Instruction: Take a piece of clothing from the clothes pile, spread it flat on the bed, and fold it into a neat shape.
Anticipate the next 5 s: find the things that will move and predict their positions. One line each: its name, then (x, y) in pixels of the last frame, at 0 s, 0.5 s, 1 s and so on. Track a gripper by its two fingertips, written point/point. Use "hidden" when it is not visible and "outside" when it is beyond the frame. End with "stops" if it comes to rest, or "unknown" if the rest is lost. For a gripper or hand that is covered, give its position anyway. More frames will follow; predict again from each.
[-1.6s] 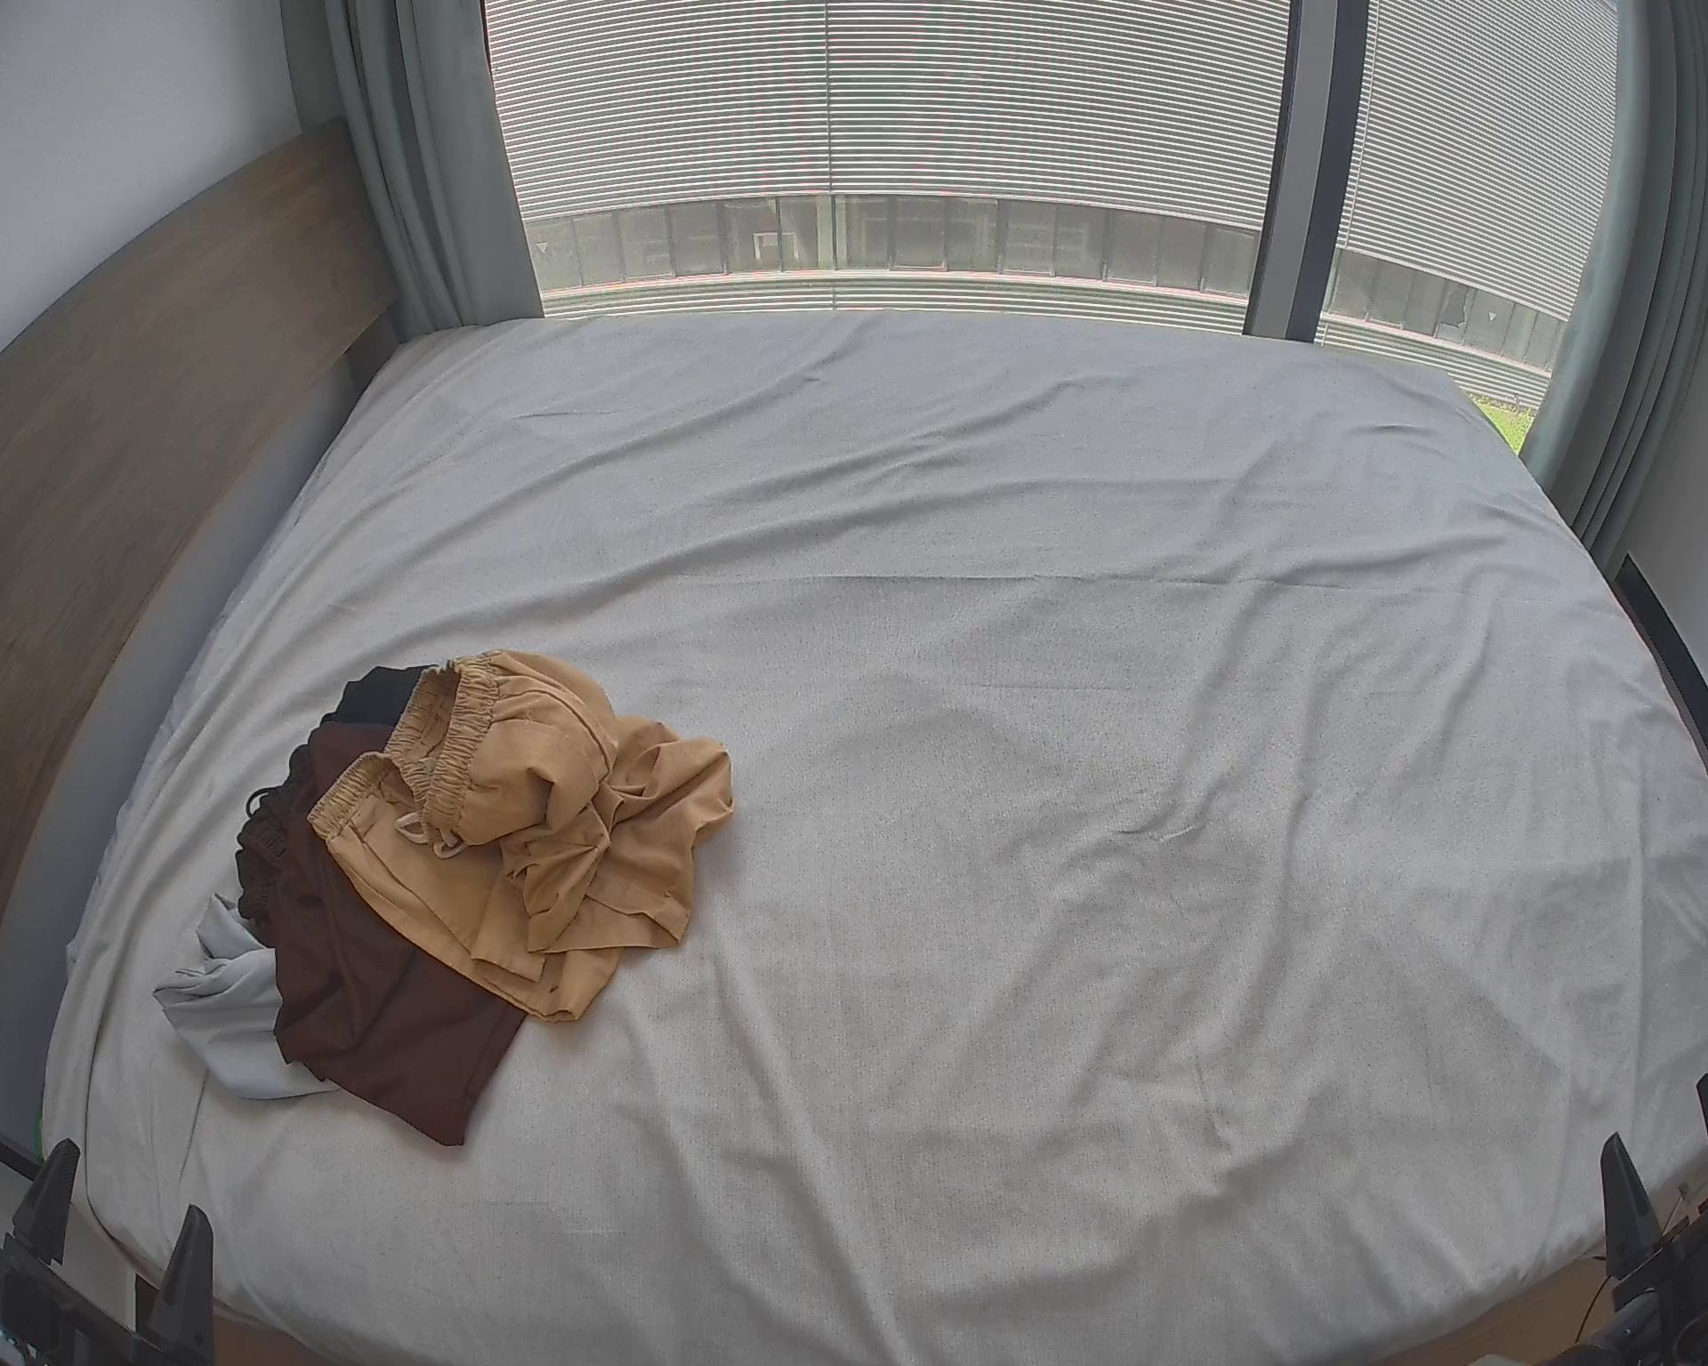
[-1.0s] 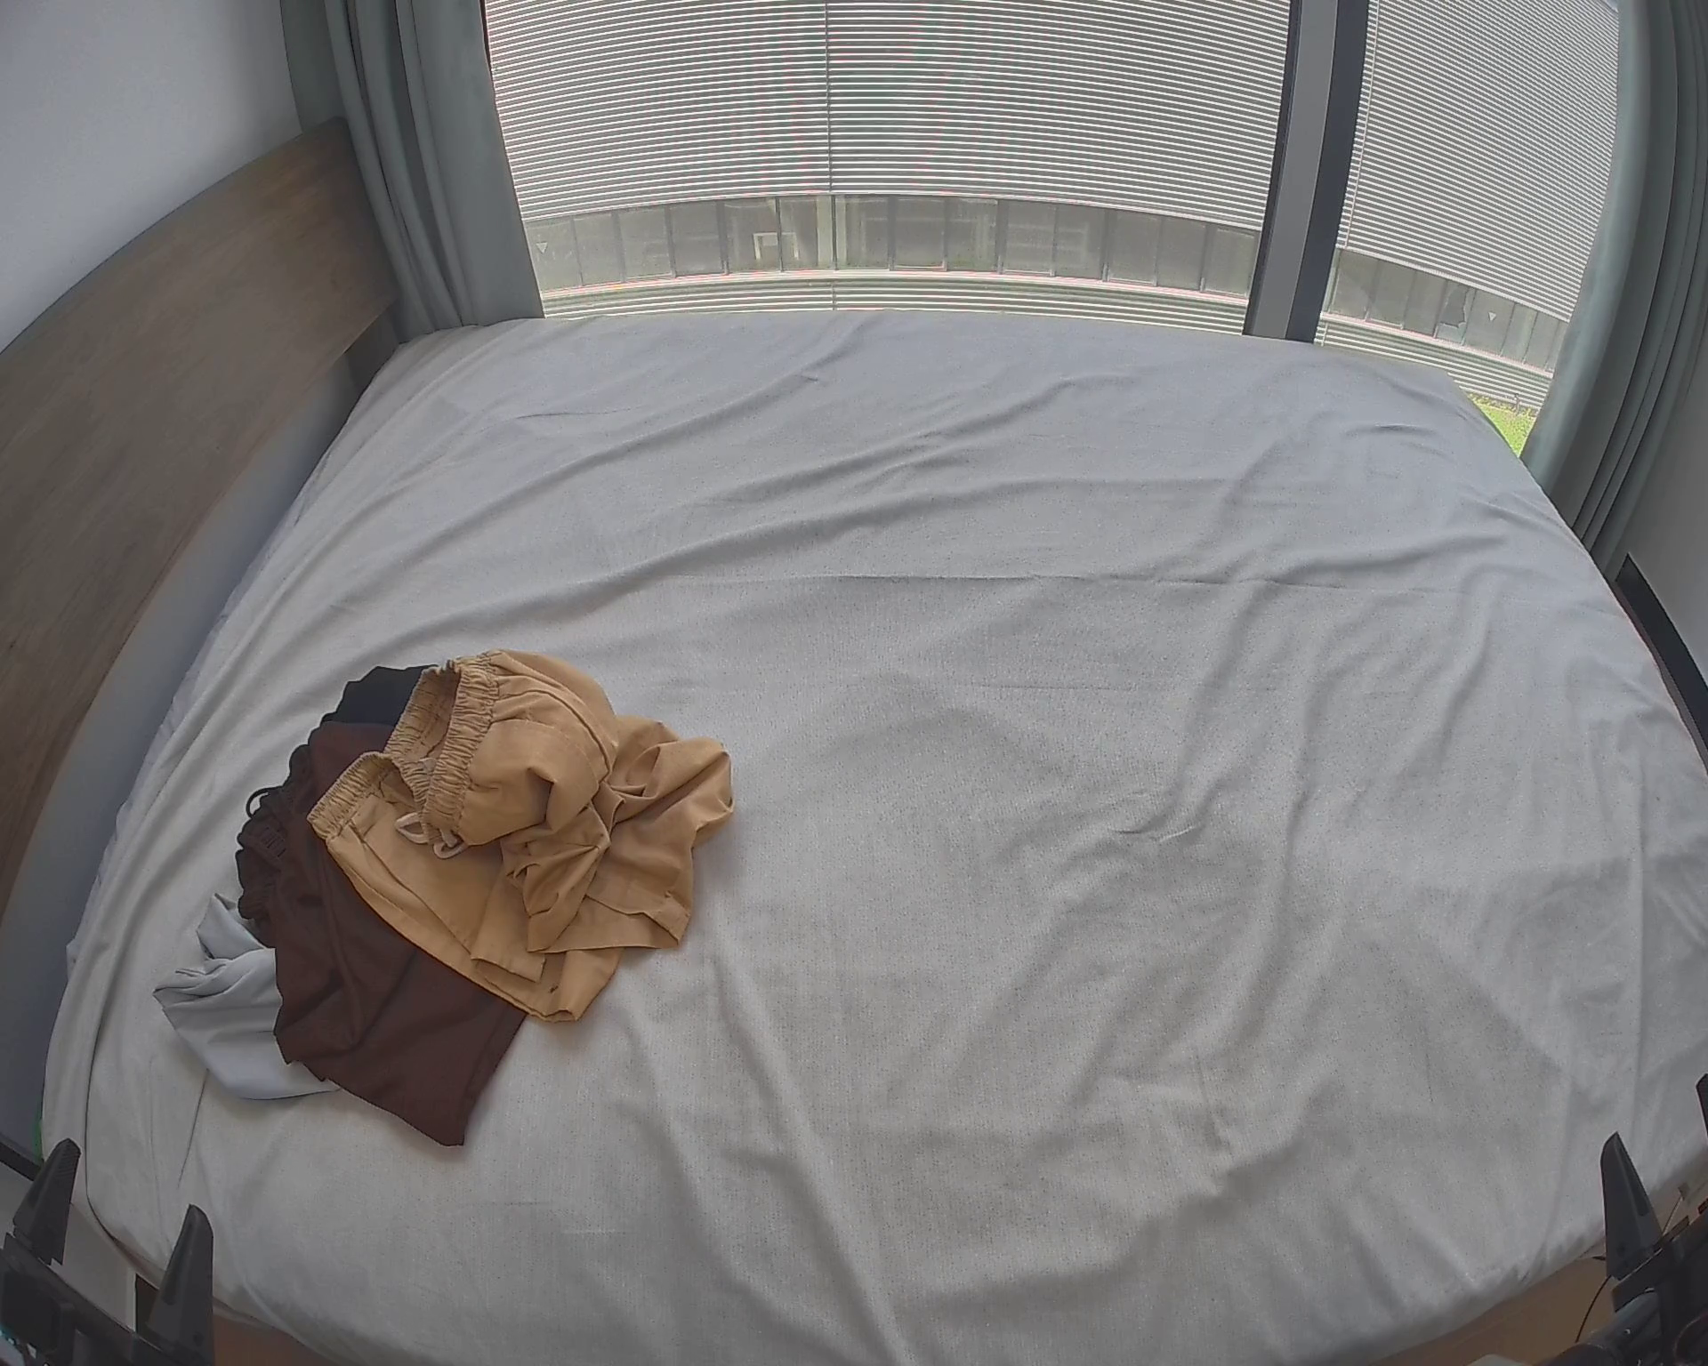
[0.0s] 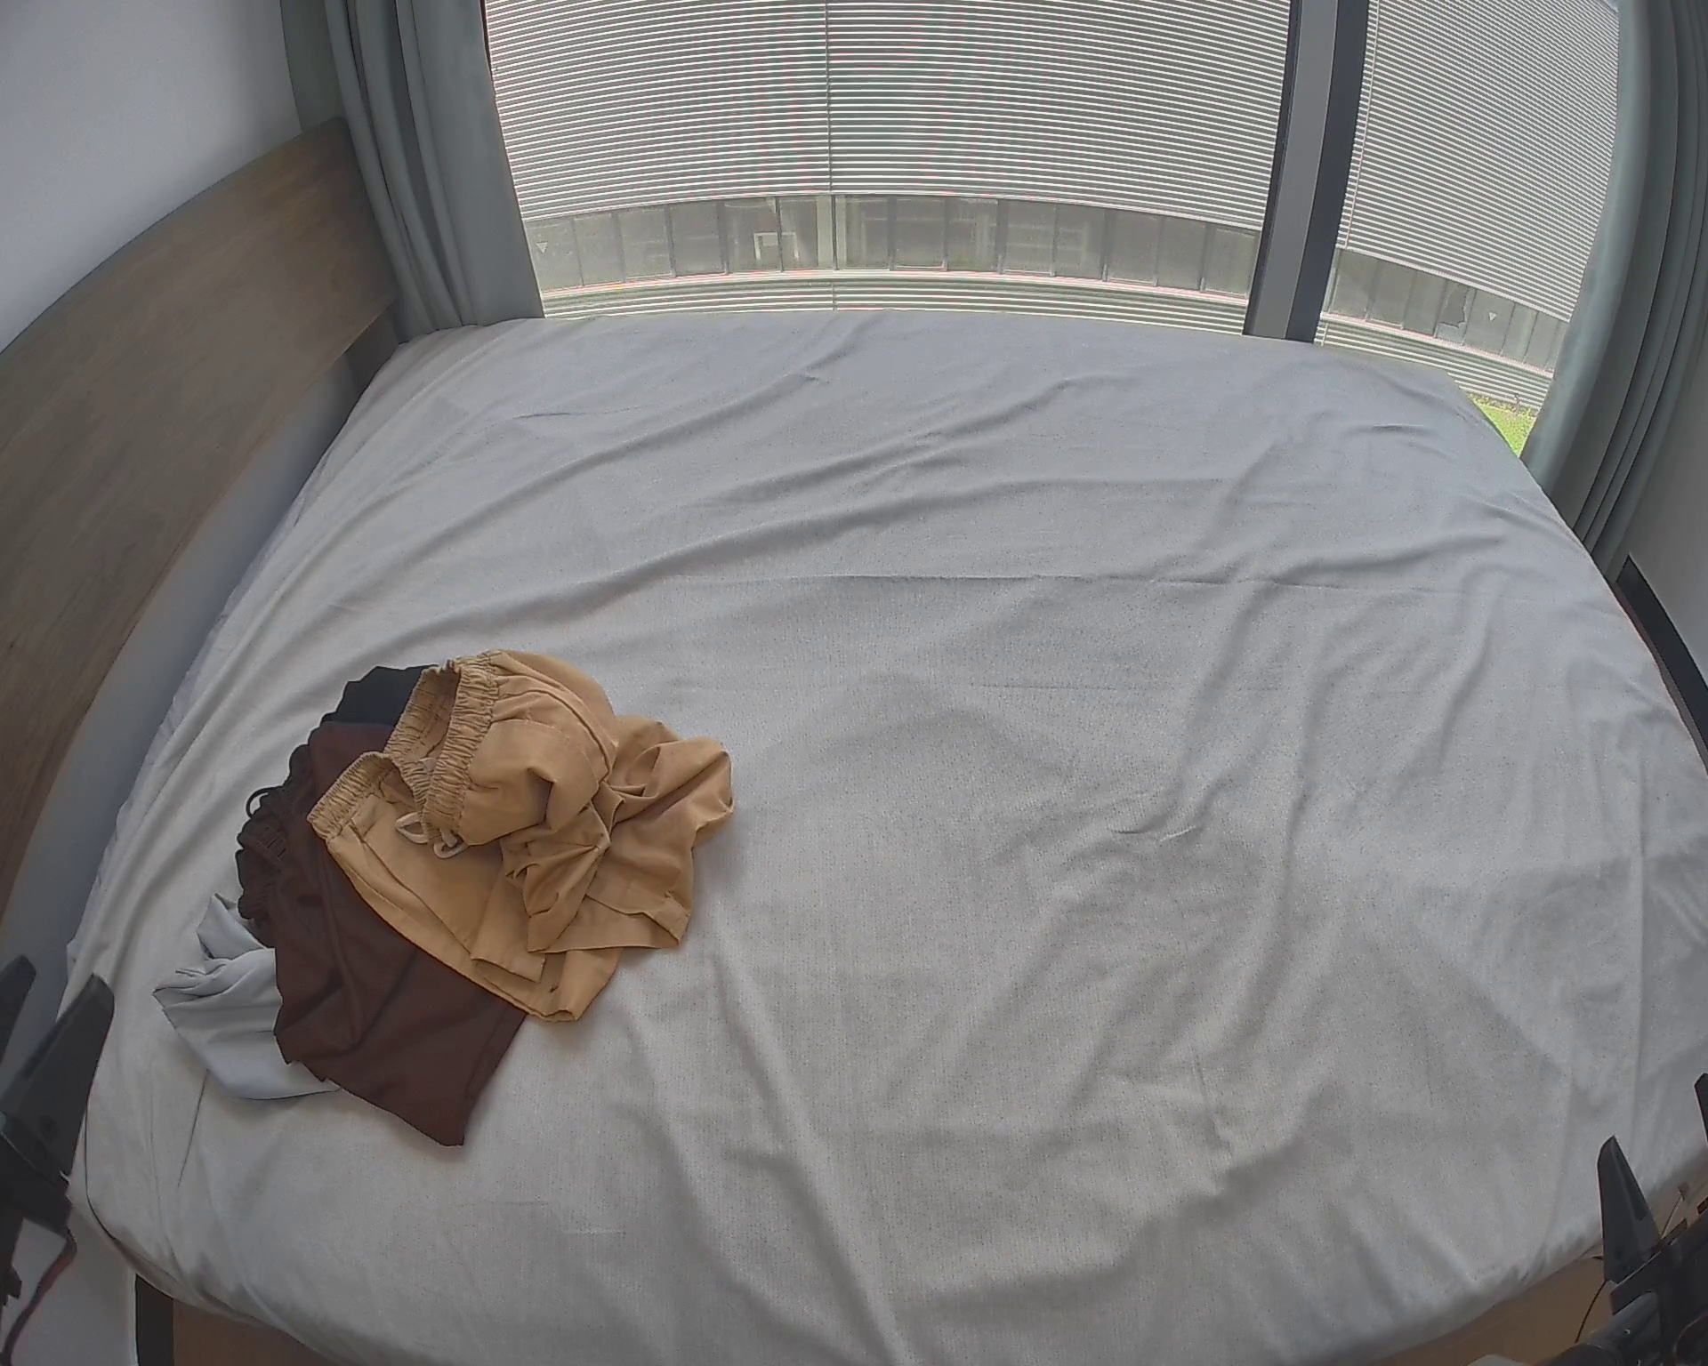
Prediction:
robot's left gripper: (27, 964)/(98, 989) (100, 781)/(184, 759) (200, 726)/(296, 697) (271, 763)/(361, 726) (305, 726)/(393, 687) (322, 723)/(409, 683) (353, 725)/(440, 687) (378, 722)/(463, 684) (408, 714)/(490, 678) (437, 718)/(516, 684) (469, 722)/(542, 691)

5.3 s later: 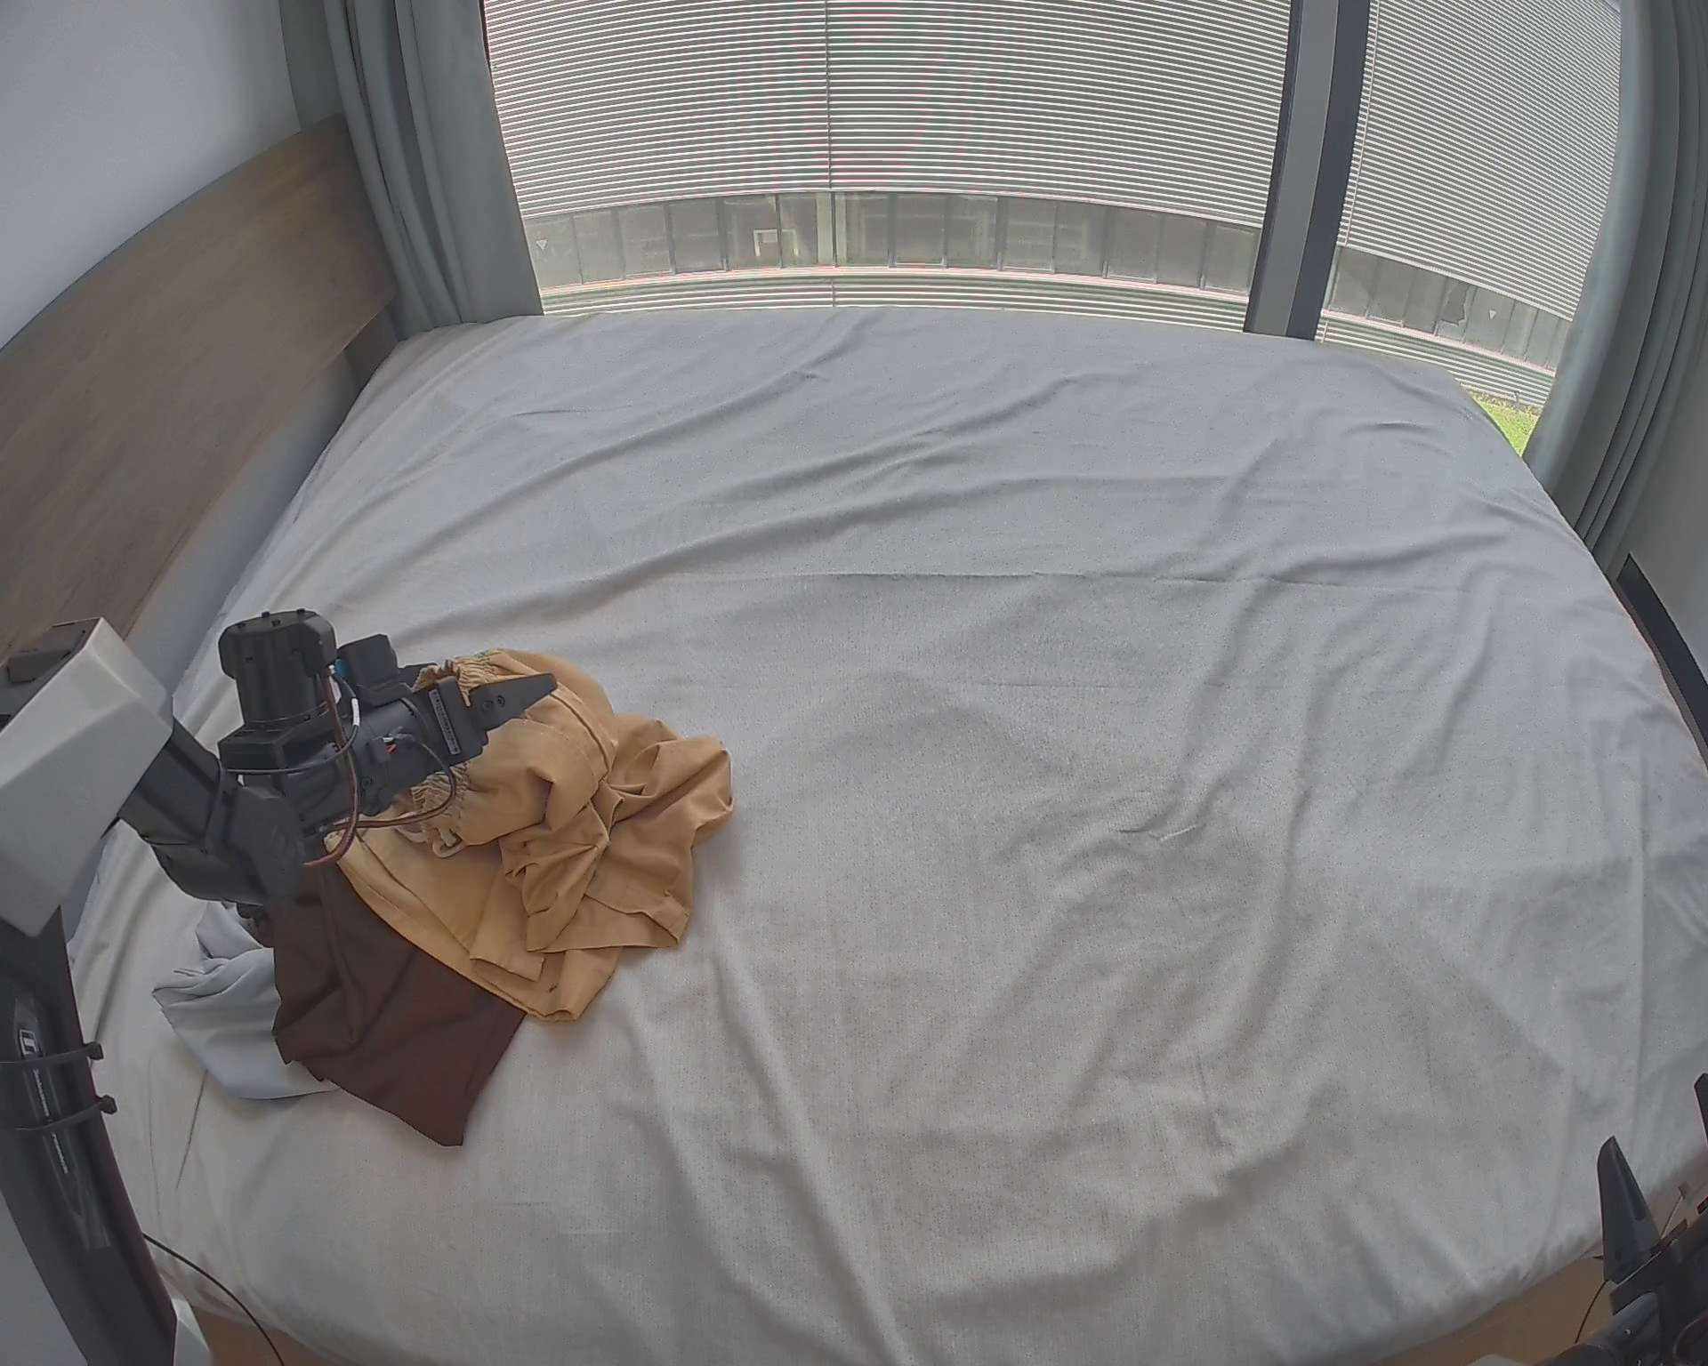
tan drawstring shorts: (528, 827) (530, 829) (531, 828) (531, 827) (531, 827) (534, 827) (536, 824) (542, 827) (540, 816) (567, 805) (643, 815)
robot's left gripper: (474, 711)/(546, 681) (489, 711)/(541, 687) (508, 691)/(512, 688) (490, 710)/(509, 697) (508, 734)/(576, 693) (537, 717)/(541, 715) (523, 683)/(527, 680) (506, 676)/(509, 672) (505, 627)/(505, 619) (504, 552)/(501, 542) (564, 543)/(561, 532)

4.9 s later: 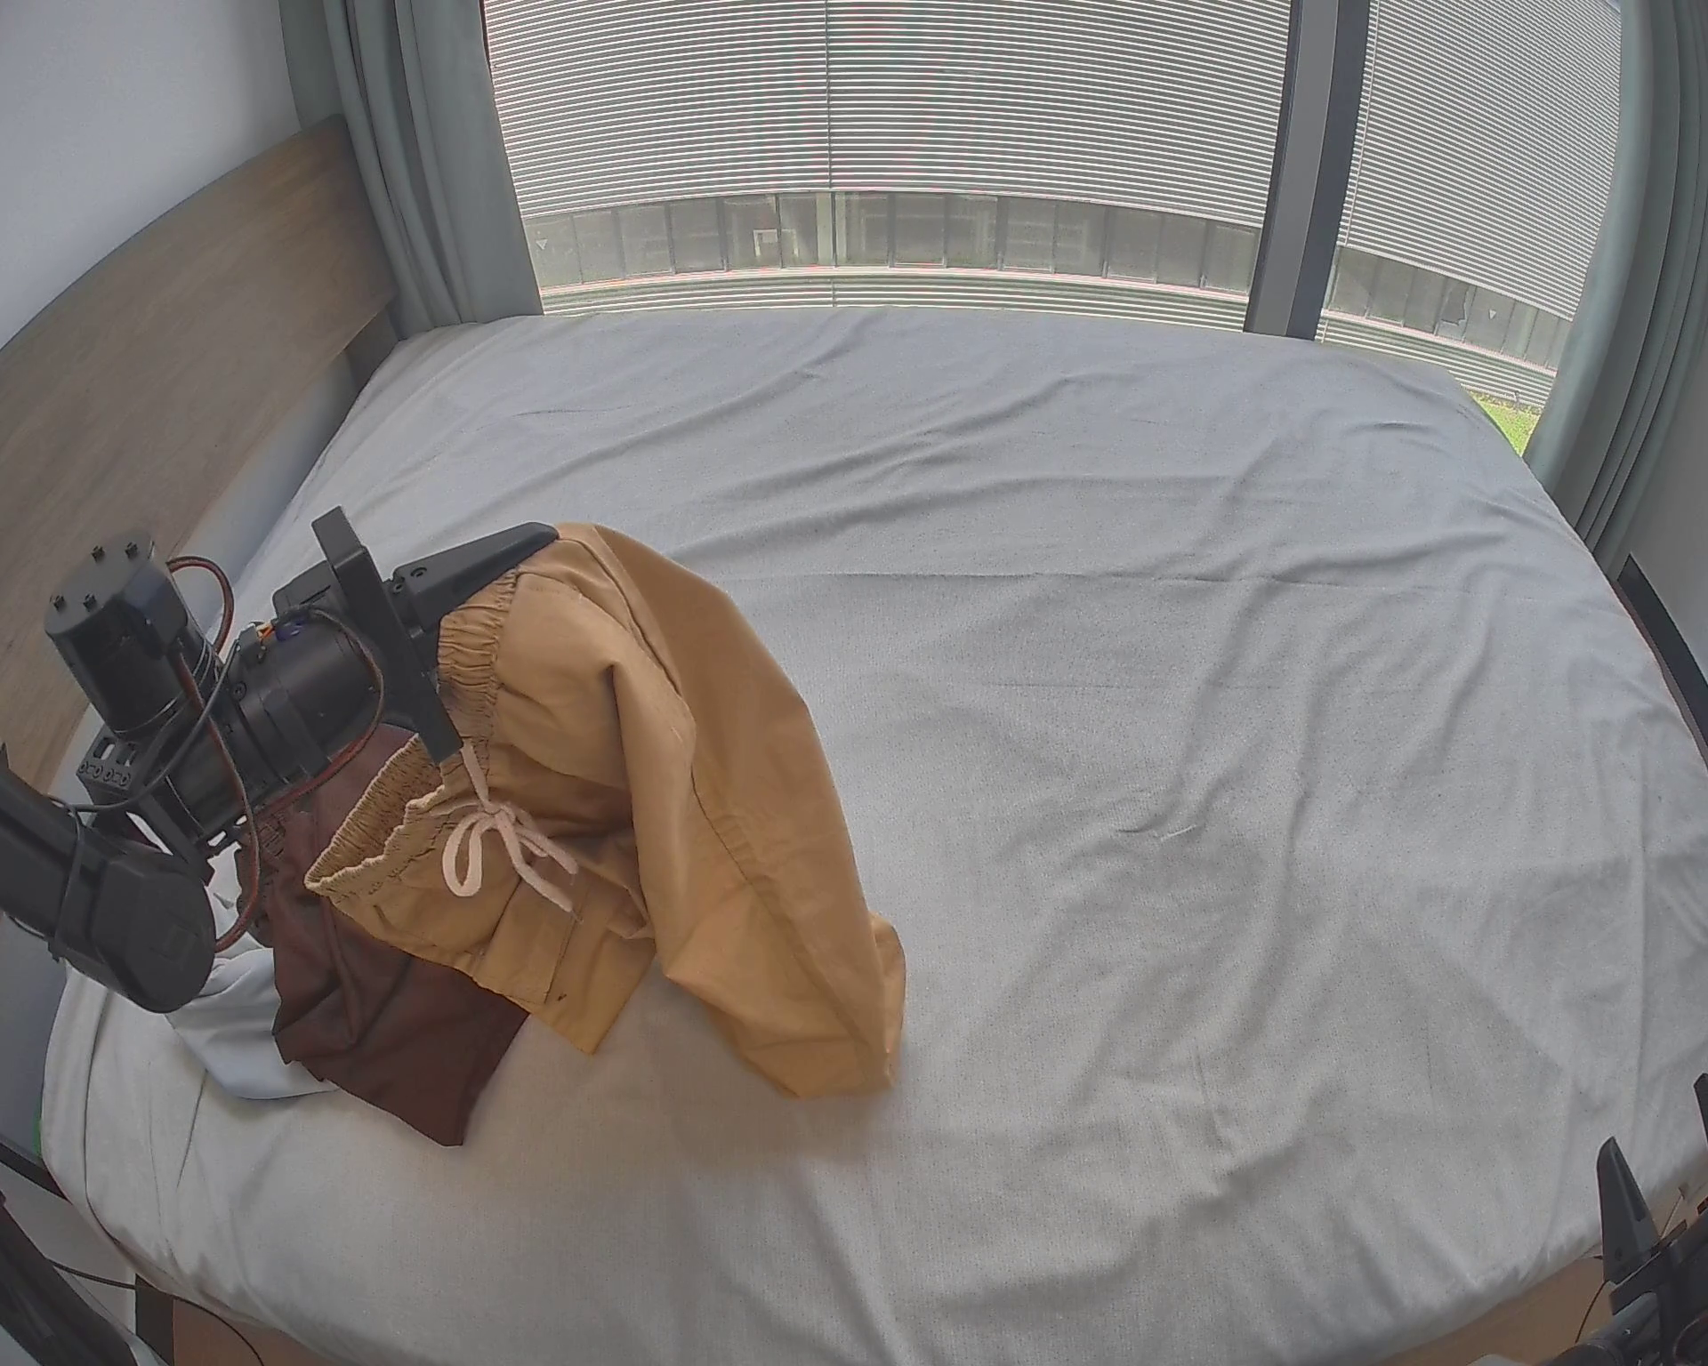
tan drawstring shorts: (627, 814) (706, 822) (785, 830) (904, 813) (999, 830) (1090, 835) (1136, 856) (1088, 891) (1029, 912) (988, 922) (937, 929)
robot's left gripper: (548, 543)/(545, 532) (635, 525)/(631, 514) (729, 482)/(724, 469) (870, 435)/(866, 421) (1064, 447)/(1061, 433) (1188, 468)/(1186, 454) (1243, 453)/(1241, 439) (1021, 540)/(1022, 531) (863, 601)/(865, 594) (752, 646)/(754, 640) (643, 684)/(645, 679)

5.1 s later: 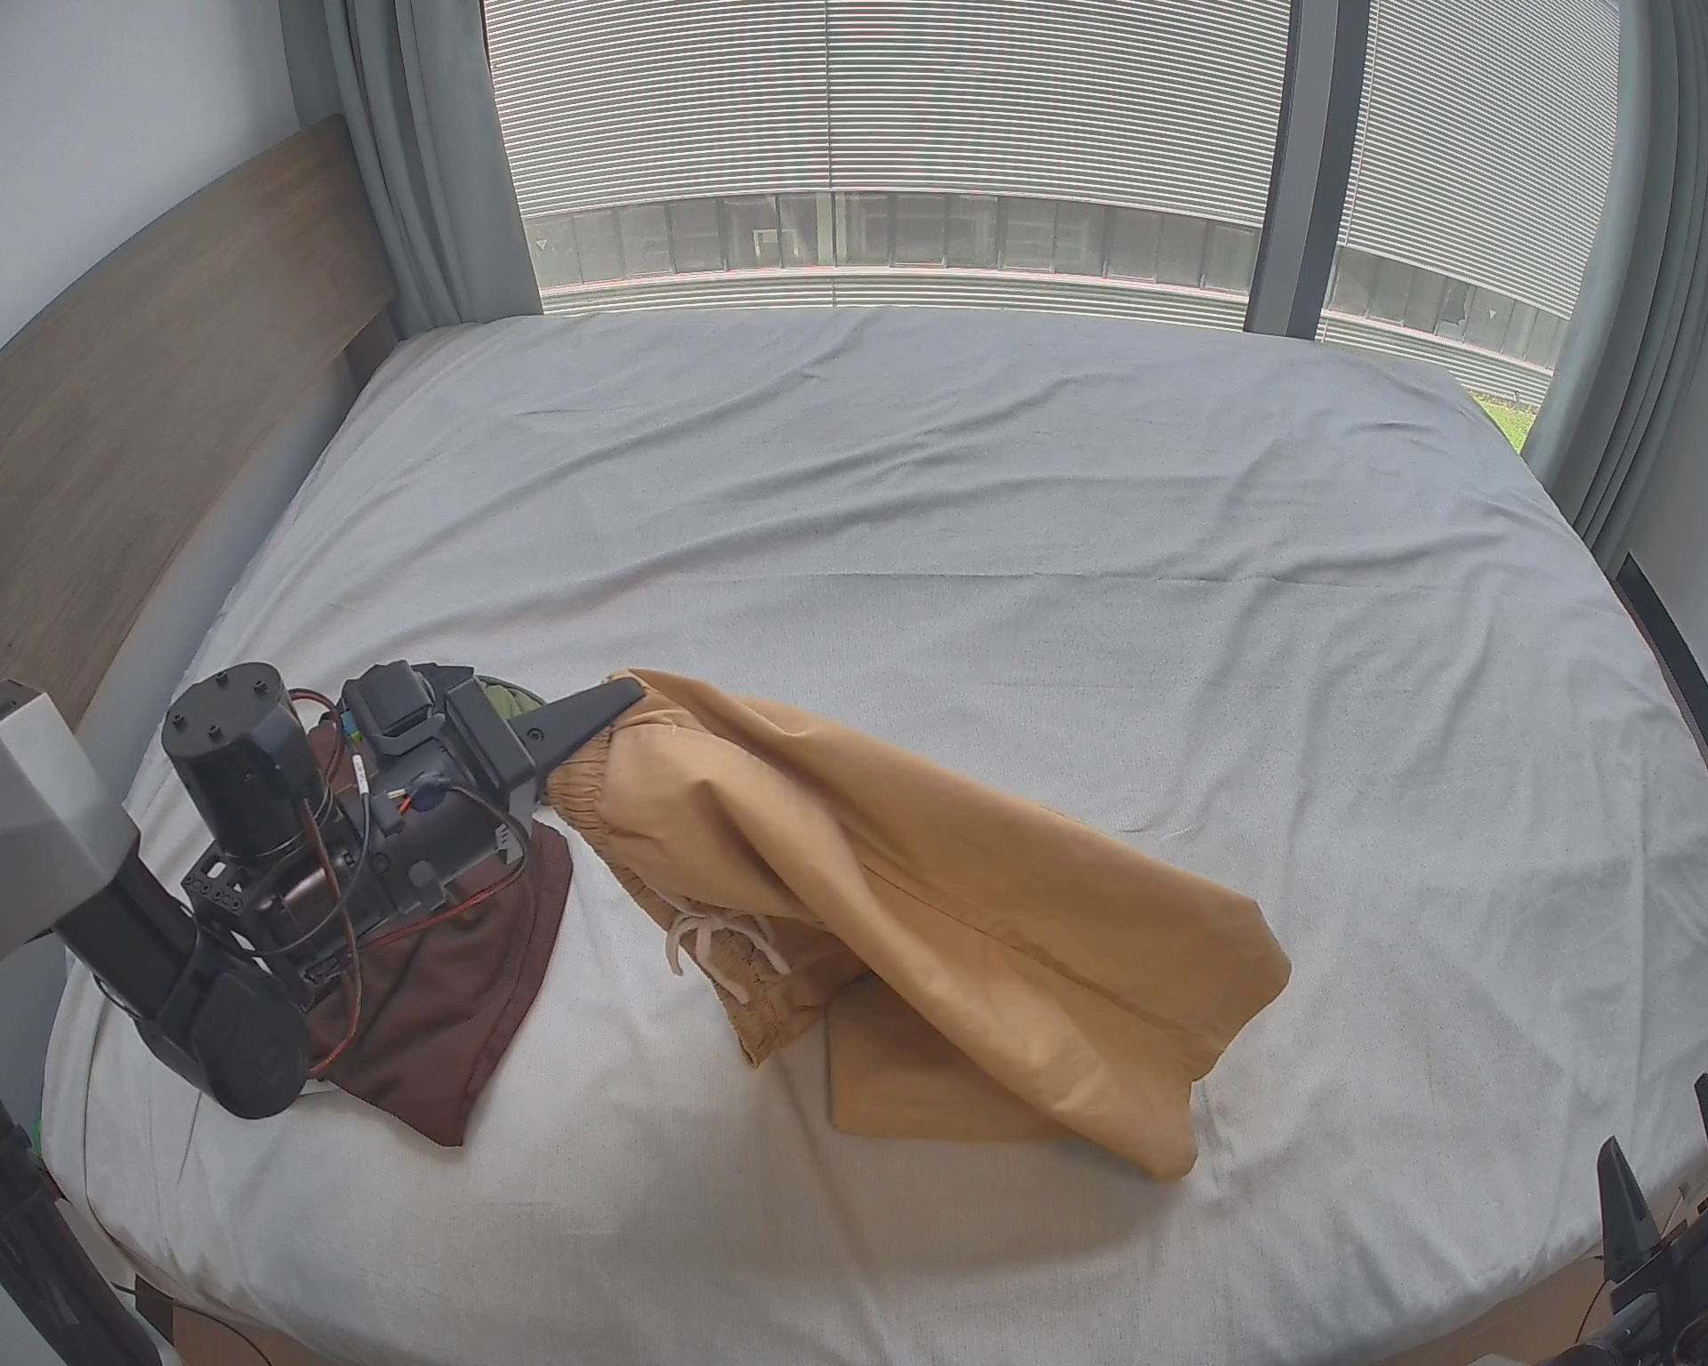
tan drawstring shorts: (926, 931) (899, 938) (894, 950) (894, 953) (894, 950) (890, 946) (885, 948) (881, 953) stops
robot's left gripper: (629, 691)/(630, 685) (595, 723)/(598, 718) (606, 759)/(608, 756) (611, 766)/(613, 763) (609, 759)/(612, 756) (600, 740)/(602, 737) (590, 739)/(593, 735) (572, 756)/(574, 752) (572, 760)/(575, 756) (572, 772)/(574, 769) (572, 780)/(575, 777)
robot's right gripper: (1616, 1133)/(1704, 1074) (1616, 1133)/(1704, 1074) (1617, 1133)/(1703, 1075) (1700, 1063)/outside outside (1521, 502)/(1559, 561) (1355, 689)/(1409, 731) (1293, 857)/(1350, 884) (1236, 951)/(1302, 970) (1189, 989)/(1254, 1001) (1153, 1000)/(1215, 1014)

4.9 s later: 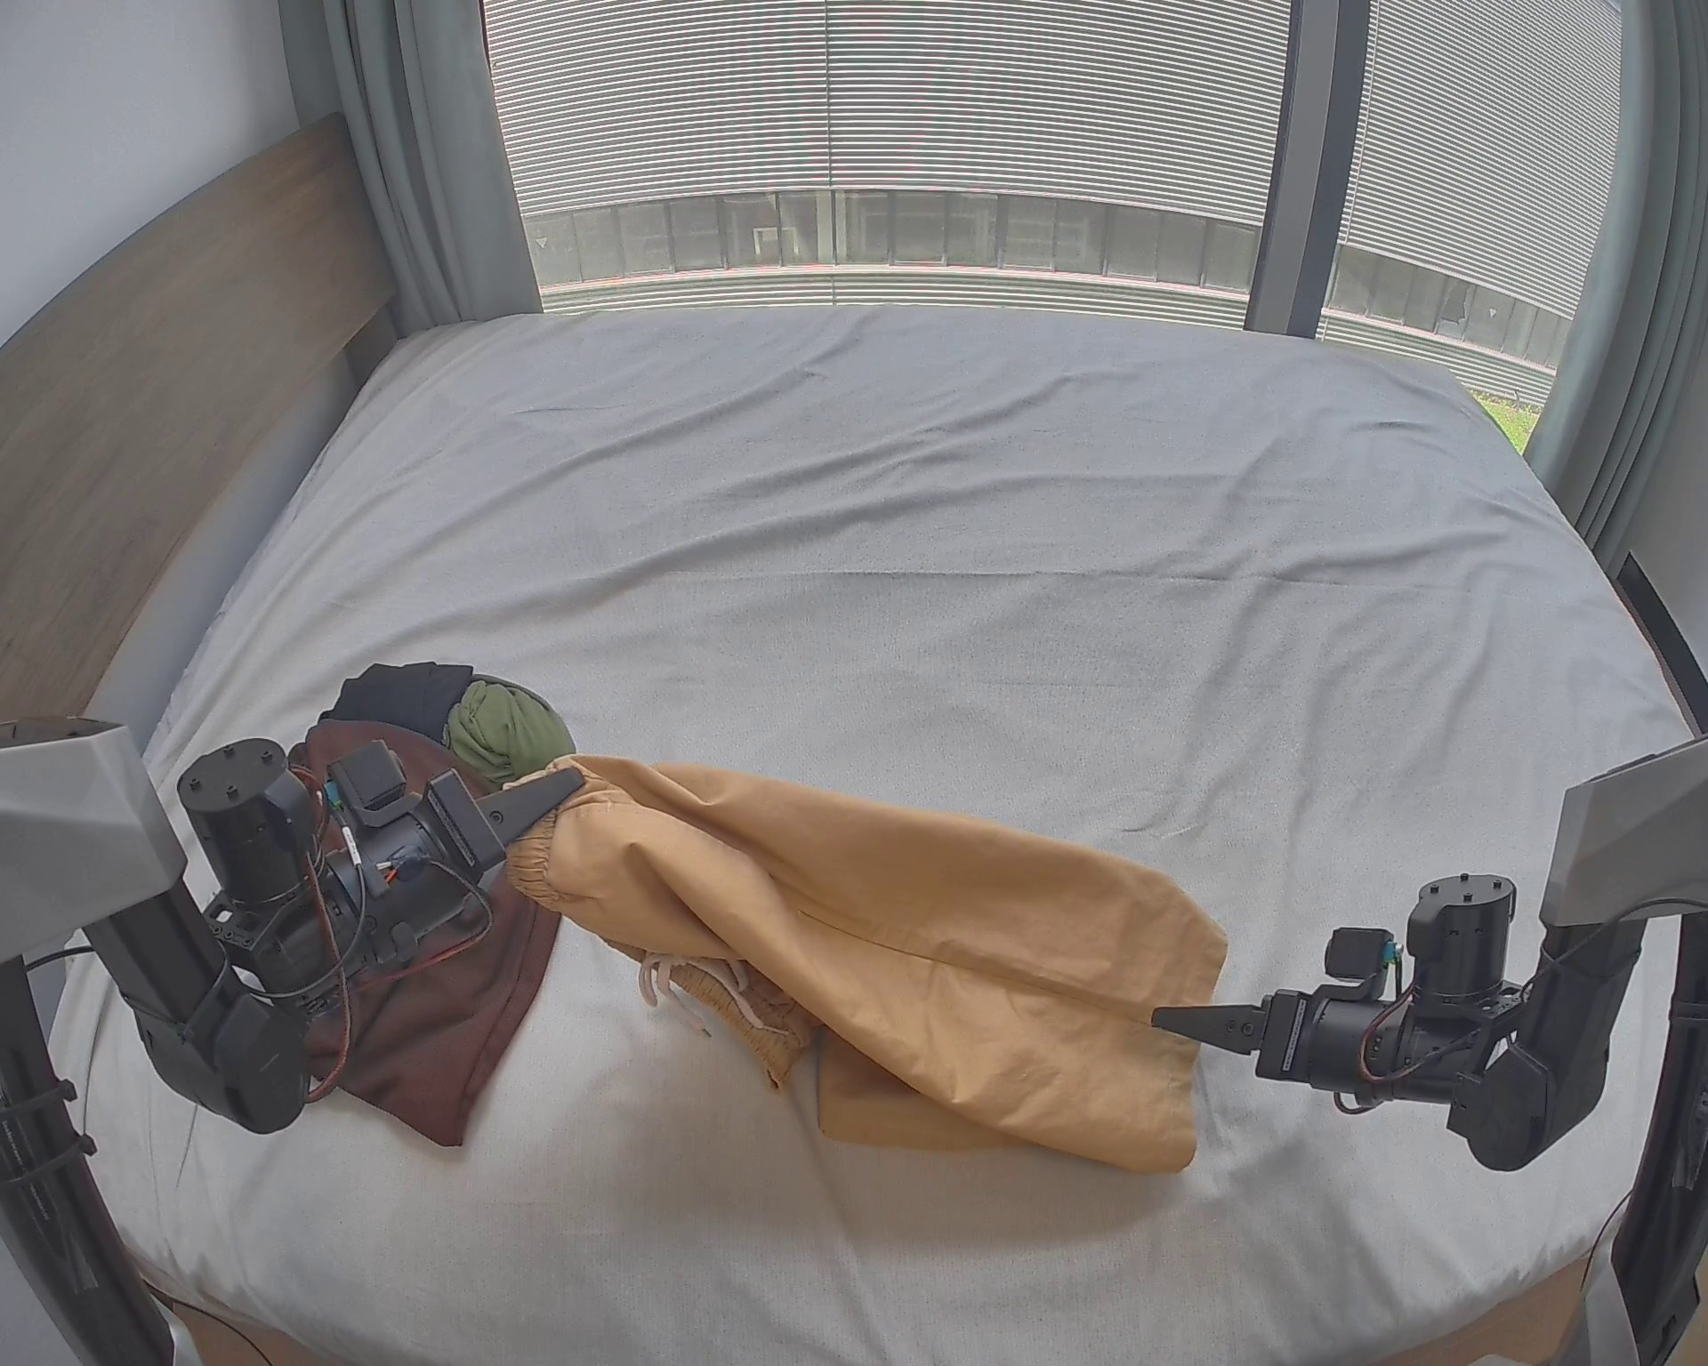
robot's right gripper: (1159, 1011)/(1224, 1023) (1124, 1027)/(1186, 1041) (1115, 1017)/(1175, 1029) (1117, 999)/(1171, 1018) (1091, 1005)/(1147, 1022) (1083, 994)/(1139, 1010) (1119, 1002)/(1122, 1003) (1146, 941)/(1149, 942) (1118, 942)/(1162, 956) (1120, 964)/(1147, 973) (1147, 944)/(1150, 944)

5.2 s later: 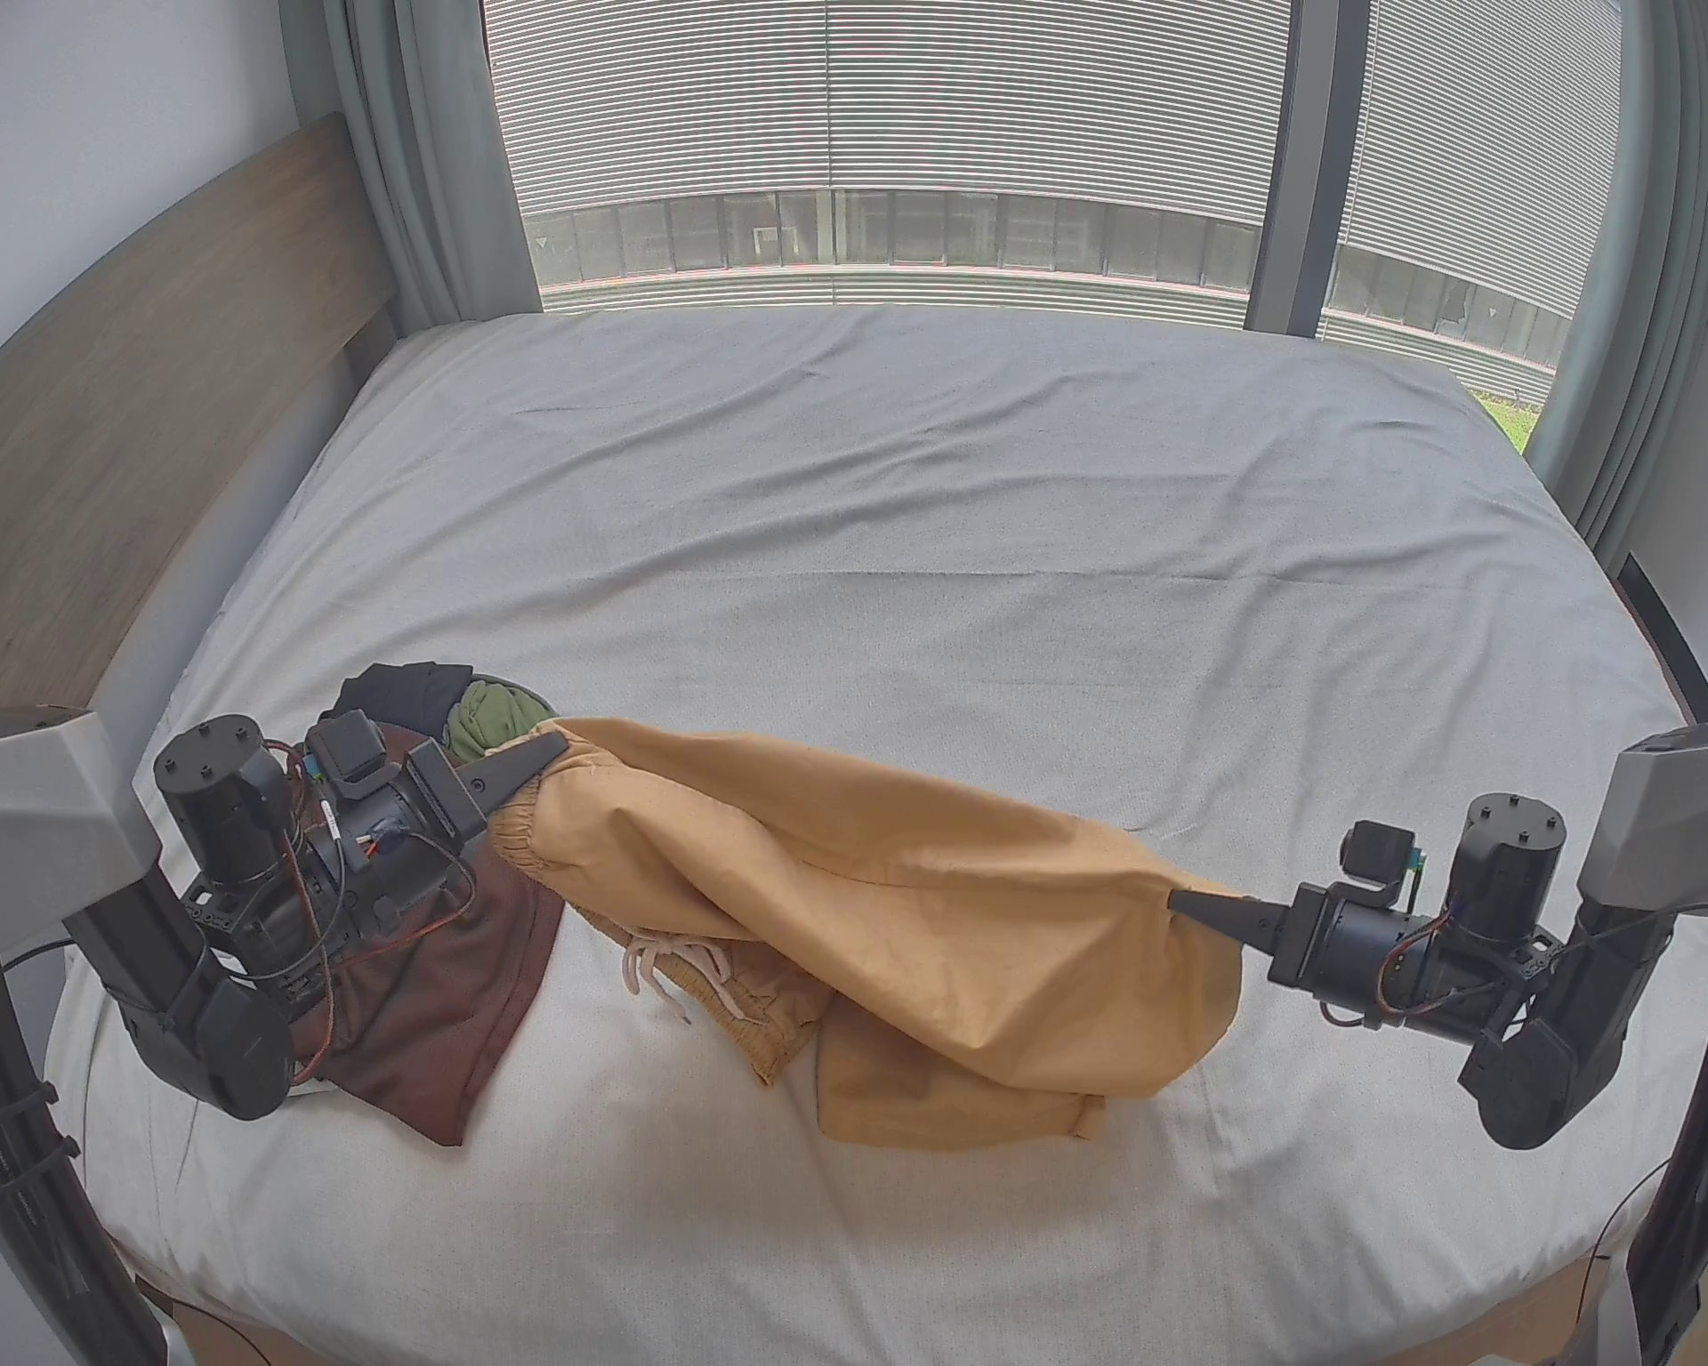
tan drawstring shorts: (873, 923) (875, 880) (878, 876) (878, 871) (878, 868) (867, 865) (869, 851) (876, 834) (884, 827) (892, 821) (894, 811)
robot's left gripper: (552, 742)/(554, 739) (522, 702)/(525, 698) (511, 709)/(514, 706) (492, 714)/(495, 712) (491, 715)/(493, 712) (463, 703)/(466, 700) (458, 702)/(460, 699) (473, 661)/(476, 658) (527, 654)/(530, 651) (556, 639)/(559, 636) (565, 614)/(568, 611)
robot's right gripper: (1175, 892)/(1177, 893) (1242, 800)/(1244, 801) (1279, 752)/(1281, 754) (1301, 732)/(1302, 733) (1307, 726)/(1309, 727) (1302, 722)/(1304, 724) (1298, 678)/(1299, 680) (1275, 631)/(1277, 632) (1245, 623)/(1247, 624) (1234, 617)/(1236, 618) (1223, 604)/(1225, 605)

